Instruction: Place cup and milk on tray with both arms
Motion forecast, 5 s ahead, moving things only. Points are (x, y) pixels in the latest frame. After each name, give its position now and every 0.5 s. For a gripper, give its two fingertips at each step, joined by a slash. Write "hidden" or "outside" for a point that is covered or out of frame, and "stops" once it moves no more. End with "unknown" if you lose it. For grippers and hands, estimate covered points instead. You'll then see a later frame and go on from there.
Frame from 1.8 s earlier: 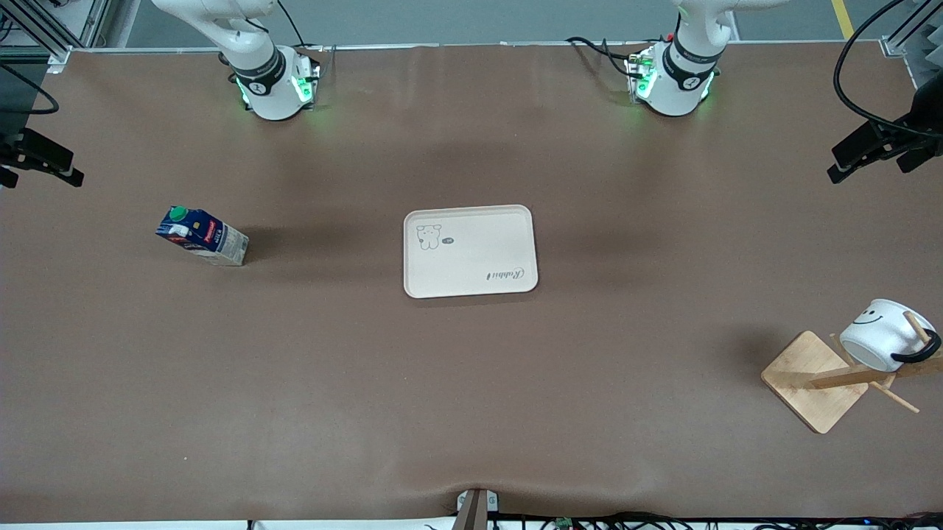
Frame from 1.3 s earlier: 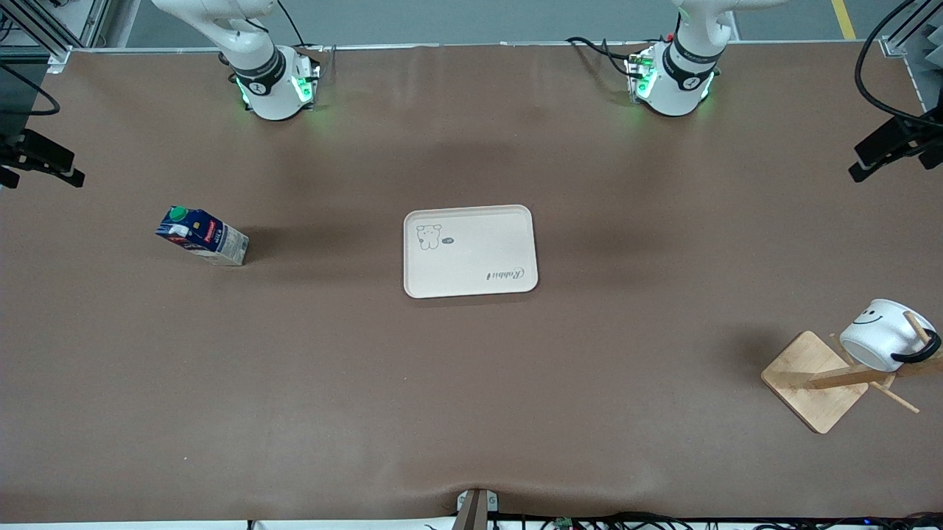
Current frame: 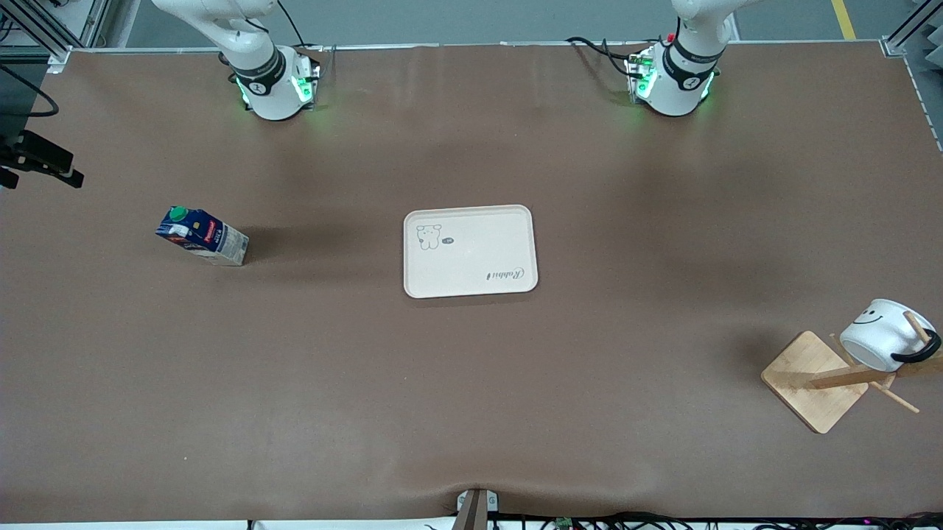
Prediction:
white mug with black handle: (887, 336) (887, 336) (887, 336) (887, 336) (891, 337) (893, 335) (850, 320) (792, 300) (734, 280) (667, 276) (608, 257)
robot's left gripper: outside (901, 290)/(941, 274) (888, 296)/(929, 284) (874, 315)/(910, 309) (881, 322)/(895, 321) (874, 327)/(878, 327) (849, 311)/(853, 311) (803, 293)/(806, 293) (719, 269)/(723, 268) (644, 264)/(648, 263) (596, 244)/(600, 244)
robot's right gripper: (19, 183)/(79, 182) (17, 186)/(77, 186) (19, 188)/(79, 188) (20, 190)/(79, 190) (25, 195)/(84, 195) (30, 199)/(87, 199) (36, 203)/(93, 203) (39, 205)/(95, 204) (43, 208)/(97, 209) (46, 201)/(95, 204) (73, 213)/(118, 217)

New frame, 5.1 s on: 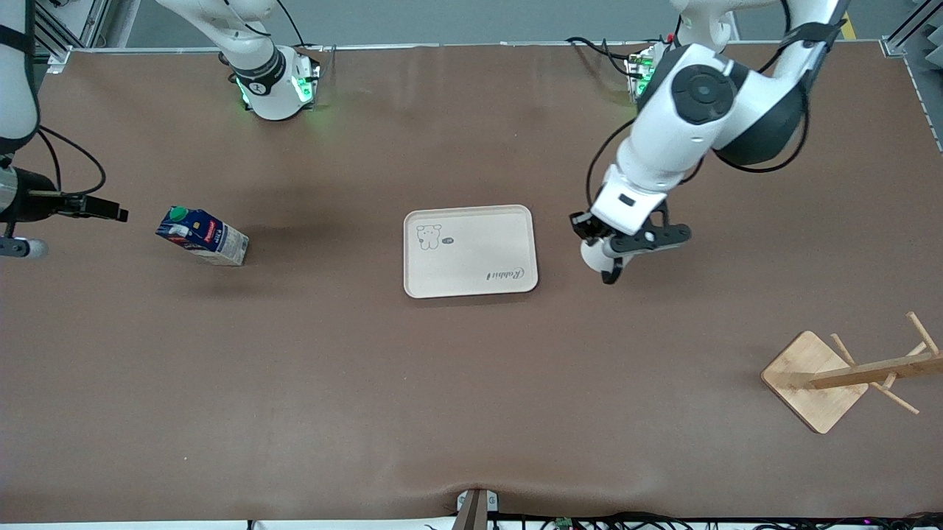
white mug with black handle: (603, 255) (541, 225) hidden (503, 239) stops
blue and white milk carton: (205, 237) (205, 237) (205, 237) (205, 237) (206, 235) (213, 220) (240, 210) (321, 211) (396, 222) (422, 233) (429, 236)
robot's left gripper: (590, 241)/(594, 240) (528, 211)/(532, 210) (494, 217)/(496, 216) (490, 236)/(493, 234) (484, 253)/(499, 244) (543, 277)/(585, 256) (684, 289)/(734, 266) (765, 266)/(825, 245) (829, 218)/(895, 205) (858, 182)/(924, 172) (847, 179)/(911, 170)
robot's right gripper: (78, 212)/(123, 216) (114, 211)/(155, 213) (143, 215)/(183, 217) (153, 222)/(192, 224) (172, 225)/(200, 228) (172, 218)/(199, 221) (204, 199)/(234, 200) (299, 199)/(331, 199) (381, 213)/(413, 209) (400, 238)/(430, 232) (411, 238)/(439, 232)

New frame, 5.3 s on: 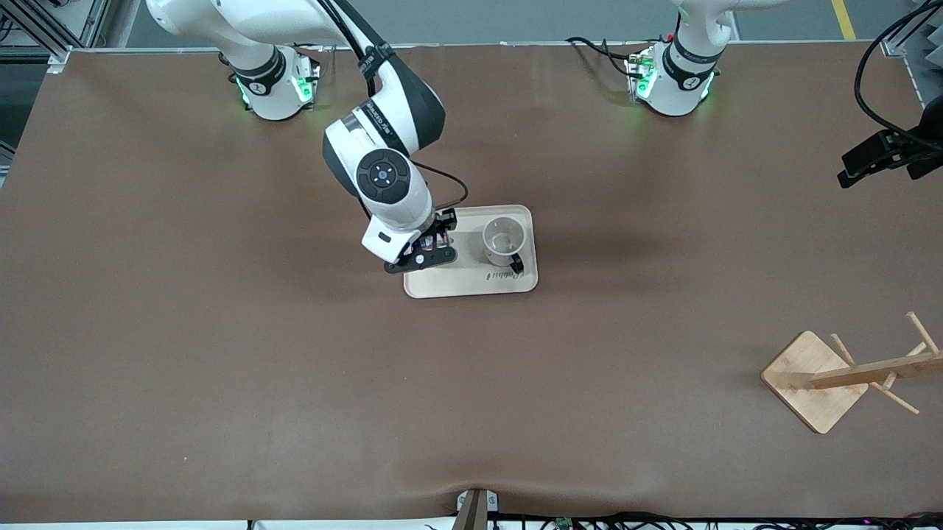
robot's right gripper: (411, 239)/(440, 232) (406, 239)/(448, 229) (405, 240)/(446, 231) (402, 244)/(444, 234) (389, 266)/(435, 257) (296, 275)/(349, 273) (185, 231)/(245, 235) (96, 219)/(159, 221) (11, 203)/(76, 204) (1, 184)/(66, 185) (14, 178)/(77, 178)

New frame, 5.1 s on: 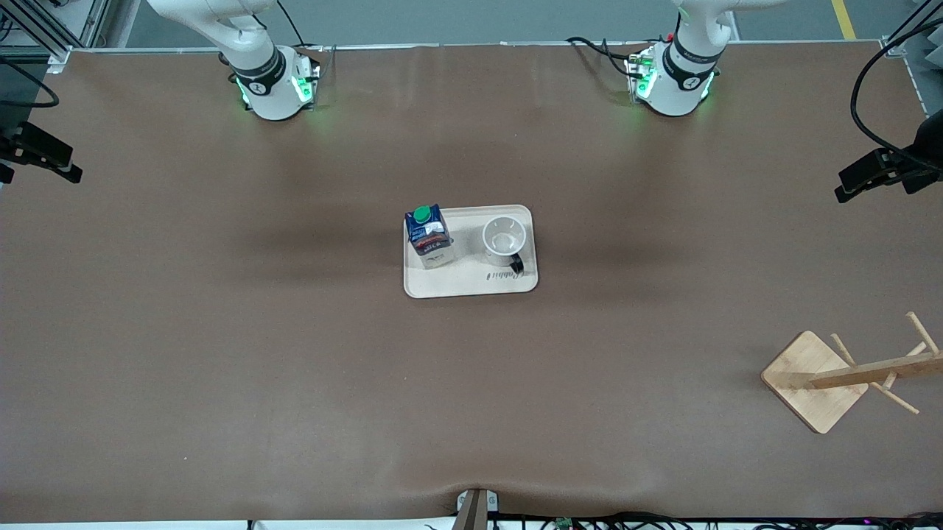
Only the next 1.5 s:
robot's left gripper: (840, 197)/(902, 189) (840, 197)/(902, 189) (839, 196)/(901, 188) (820, 185)/(882, 177)

